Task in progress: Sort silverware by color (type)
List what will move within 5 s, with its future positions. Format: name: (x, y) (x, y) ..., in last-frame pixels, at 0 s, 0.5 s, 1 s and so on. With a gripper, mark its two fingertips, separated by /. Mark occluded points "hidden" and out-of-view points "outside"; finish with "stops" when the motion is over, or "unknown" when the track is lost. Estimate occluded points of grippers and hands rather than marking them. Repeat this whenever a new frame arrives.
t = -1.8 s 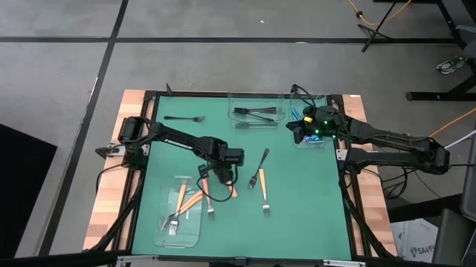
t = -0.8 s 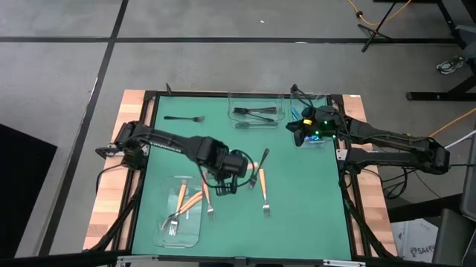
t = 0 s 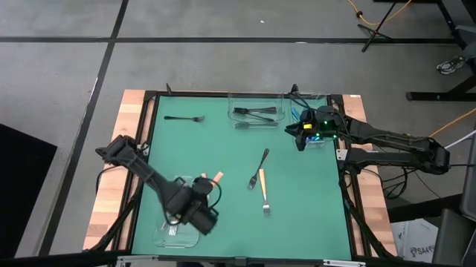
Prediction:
wooden-handled fork: (206, 193) (198, 198) (190, 204) (184, 207) stops
robot's left gripper: (200, 198)/(201, 199) (184, 209)/(184, 209) (179, 211)/(180, 211) (179, 211)/(180, 212) (178, 210)/(181, 213) (185, 217)/(188, 220) (195, 229)/(197, 232) (203, 223)/(205, 227) (203, 223)/(205, 226) (206, 219)/(208, 223) (206, 219)/(208, 223)
robot's right gripper: (285, 130)/(286, 128) (284, 129)/(285, 126) (280, 125)/(281, 122) (280, 127)/(281, 124) (280, 134)/(280, 130) (285, 156)/(279, 145) (287, 180)/(280, 168) (269, 191)/(263, 180) (265, 195)/(257, 187) (267, 195)/(258, 188) (272, 194)/(263, 188)

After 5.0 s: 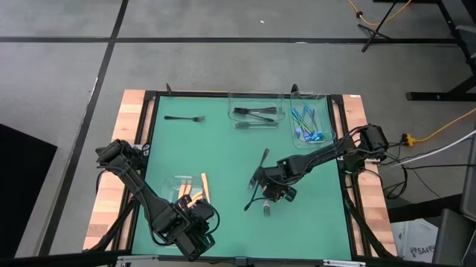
wooden-handled fork: (264, 193) (267, 192) (270, 192) (271, 193) (257, 187) (244, 182) (232, 182) (223, 183) (220, 180) stops
robot's left gripper: (206, 219)/(208, 223) (206, 219)/(208, 223) (207, 218)/(209, 222) (207, 218)/(209, 222) (207, 218)/(209, 222) (208, 208)/(210, 211) (212, 192)/(215, 195) (216, 188)/(219, 191) stops
robot's right gripper: (272, 194)/(263, 188) (273, 194)/(266, 187) (272, 192)/(269, 189) (271, 193)/(270, 192) (262, 194)/(261, 193) (242, 187)/(242, 186) (230, 185)/(230, 184) (223, 179)/(223, 179) (220, 179)/(220, 179) stops

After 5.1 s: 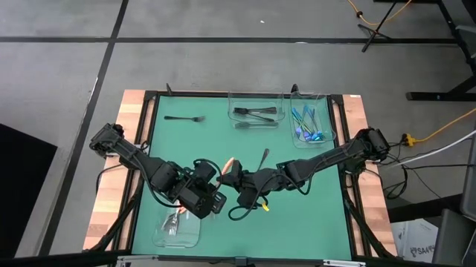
wooden-handled fork: (219, 180) (219, 181) (207, 184) (196, 194) (184, 204) (179, 208) (179, 208) (179, 208) (179, 208) (180, 208) (184, 210)
robot's left gripper: (217, 189)/(217, 189) (218, 190)/(219, 190) (206, 193)/(206, 193) (178, 211)/(178, 211) stops
robot's right gripper: (218, 179)/(218, 178) (219, 180)/(217, 176) (223, 183)/(219, 177) (229, 184)/(225, 178) stops

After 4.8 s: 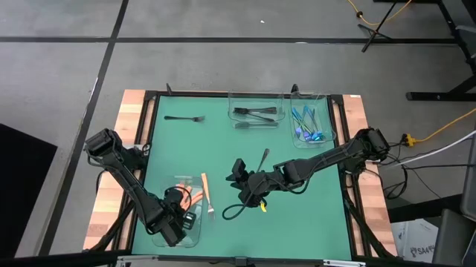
wooden-handled fork: (181, 208) (189, 213) (195, 217) stops
black fork: (259, 169) (259, 169) (259, 169) (259, 169) (259, 169) (259, 169) (259, 169) (260, 171) (256, 168) (248, 162) (248, 133)
robot's left gripper: (177, 213)/(180, 214) (180, 219)/(183, 221) (194, 222)/(196, 225) (208, 204)/(209, 207) (215, 191)/(216, 195) (216, 191)/(218, 194) (218, 191)/(219, 195) (218, 191)/(219, 194) (219, 187)/(221, 190) stops
robot's right gripper: (231, 183)/(227, 178) (233, 177)/(229, 171) (248, 169)/(244, 163) (259, 170)/(254, 164) (261, 173)/(256, 167) (259, 178)/(254, 172) (258, 176)/(257, 175) (257, 176)/(257, 175) (251, 172)/(251, 171) (247, 158)/(247, 158) (251, 130)/(251, 130)

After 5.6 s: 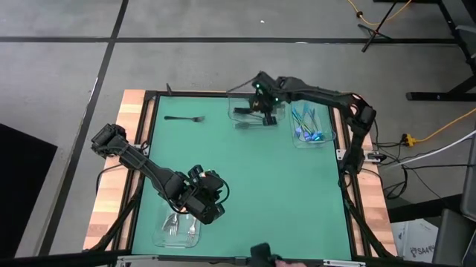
robot's left gripper: (220, 188)/(222, 191) (220, 188)/(222, 191) (221, 187)/(222, 191) (221, 187)/(222, 190) (221, 187)/(222, 190) (221, 185)/(223, 188) (219, 176)/(220, 179) (216, 152)/(217, 155) (210, 127)/(211, 130) (196, 122)/(197, 124) (189, 113)/(191, 116)
robot's right gripper: (257, 111)/(257, 110) (249, 100)/(249, 100) (247, 110)/(247, 110) (247, 112)/(247, 112) (247, 112)/(247, 112) (247, 112)/(247, 112) (248, 113)/(248, 111) (248, 114)/(247, 110) (252, 103)/(252, 99) (252, 107)/(251, 103) (245, 119)/(244, 115)

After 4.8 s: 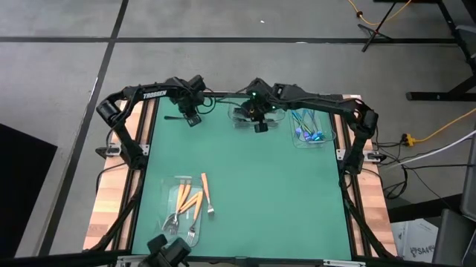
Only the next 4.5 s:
robot's left gripper: (191, 115)/(192, 117) (189, 113)/(191, 116) (190, 113)/(191, 116) (188, 113)/(189, 116) (187, 116)/(187, 119) (187, 116)/(187, 119) (190, 122)/(190, 125) (193, 125)/(193, 128) (190, 129)/(190, 132) (193, 123)/(193, 126)

